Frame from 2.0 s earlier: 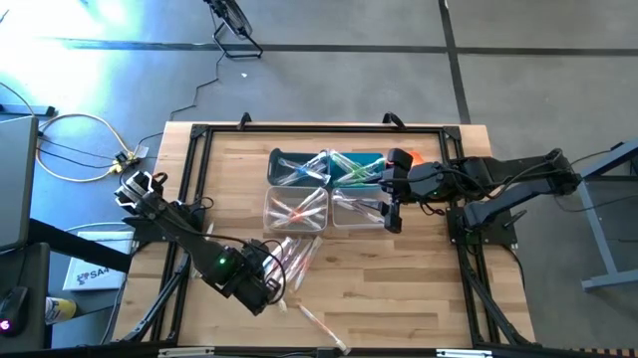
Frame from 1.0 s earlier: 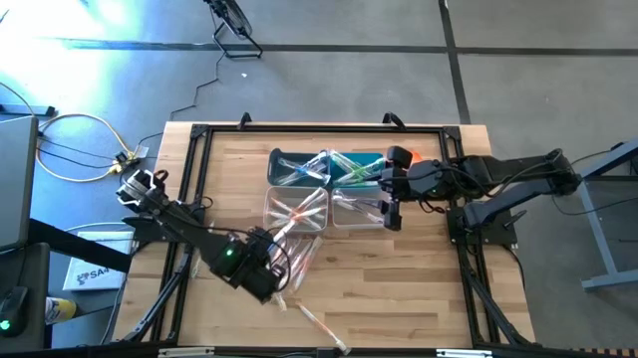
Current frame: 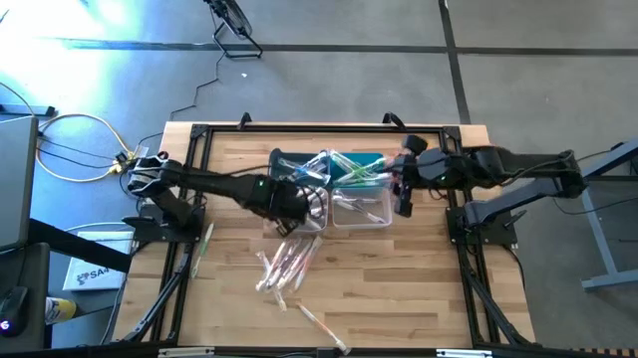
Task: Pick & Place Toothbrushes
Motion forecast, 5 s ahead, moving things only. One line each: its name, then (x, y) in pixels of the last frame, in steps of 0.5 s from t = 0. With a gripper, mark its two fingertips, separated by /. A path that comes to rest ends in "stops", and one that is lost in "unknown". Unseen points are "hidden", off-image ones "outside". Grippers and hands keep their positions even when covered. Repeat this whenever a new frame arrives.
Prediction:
wrapped blue toothbrush: (301, 189) (303, 173) stops
robot's left gripper: (275, 206)/(275, 206) (286, 178)/(286, 178) (289, 170)/(289, 170) (291, 168)/(291, 168) (287, 175)/(287, 175) (292, 171)/(293, 173) (292, 168)/(296, 174) (292, 168)/(296, 174) (296, 156)/(300, 162) (299, 153)/(303, 159) (302, 154)/(306, 160)
robot's right gripper: (374, 183)/(375, 173) (398, 157)/(399, 156) (403, 158)/(403, 158) (404, 152)/(404, 152) stops

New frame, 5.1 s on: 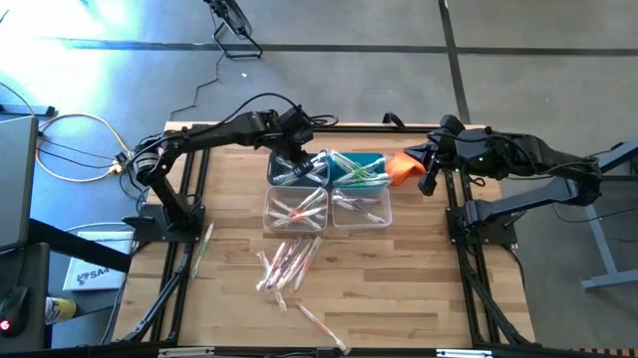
robot's left gripper: (302, 155)/(306, 160) (303, 154)/(307, 160) (308, 152)/(311, 159) (300, 157)/(303, 164) (268, 167)/(271, 174) (257, 171)/(260, 173) (259, 172)/(262, 174) (259, 172)/(262, 174) (259, 172)/(262, 174) (263, 177)/(265, 179) (270, 207)/(271, 209)

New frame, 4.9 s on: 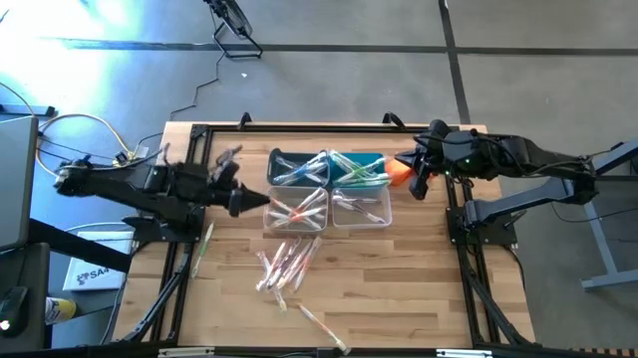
robot's left gripper: (268, 196)/(270, 199) (280, 239)/(283, 242) (270, 255)/(277, 258) (263, 265)/(271, 267) (263, 265)/(271, 268) (264, 266)/(272, 269) (266, 268)/(274, 271) (268, 267)/(274, 269) (271, 270)/(273, 270) (265, 264)/(267, 264) (267, 263)/(269, 263)

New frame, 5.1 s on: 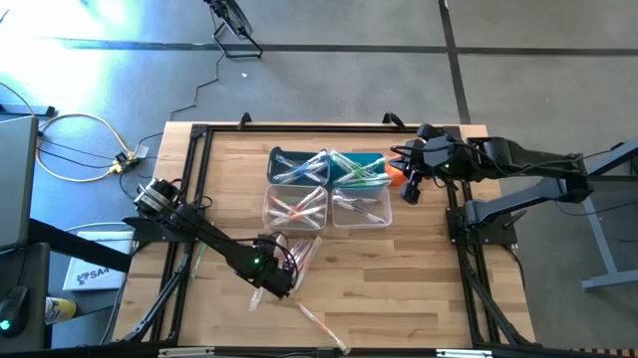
wrapped red toothbrush: (273, 263) (273, 263) (274, 263) (274, 263) (274, 263) (274, 261) (272, 258) (275, 244) (279, 228) (287, 196) (293, 201)
robot's left gripper: (267, 263)/(269, 263) (268, 264)/(270, 264) (267, 263)/(271, 265) (267, 263)/(271, 264) (268, 264)/(272, 265) (268, 265)/(274, 267) (269, 266)/(270, 266) (266, 263)/(266, 263) (273, 239)/(273, 239) (285, 199)/(285, 199) (291, 198)/(291, 198)

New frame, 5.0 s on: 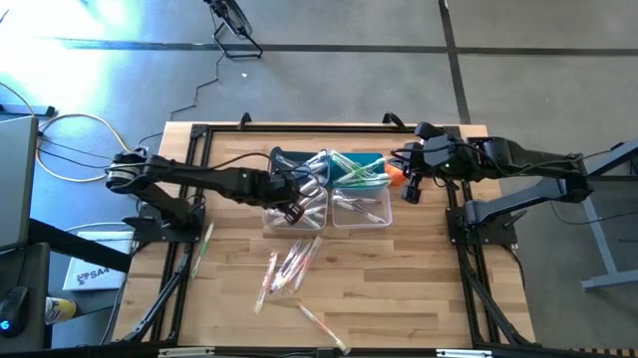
robot's left gripper: (291, 198)/(291, 198) (292, 206)/(292, 206) (293, 211)/(293, 211) (298, 204)/(301, 208) (294, 204)/(298, 207) (291, 231)/(295, 234) (284, 256)/(289, 258) (280, 259)/(285, 261) (270, 262)/(279, 265) (267, 265)/(274, 268) (268, 268)/(275, 270)

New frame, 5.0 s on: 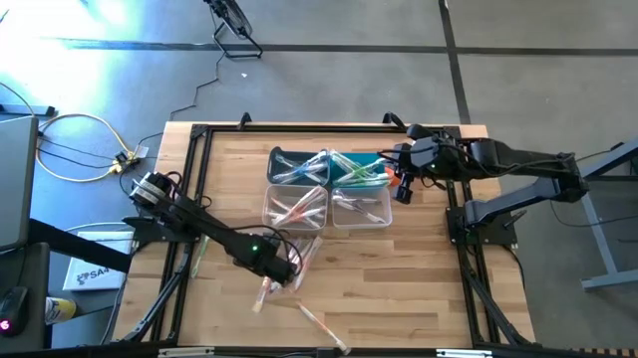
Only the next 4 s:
wrapped orange-red toothbrush: (266, 282) (265, 282) (265, 282) (261, 278) (259, 263) (266, 234) (284, 214) (294, 209) (295, 210)
robot's left gripper: (268, 268)/(275, 270) (267, 268)/(274, 270) (267, 268)/(274, 270) (270, 268)/(271, 269) (261, 258)/(261, 258) (272, 219)/(272, 220) (281, 175)/(282, 176) (298, 163)/(298, 164) (302, 176)/(303, 176)

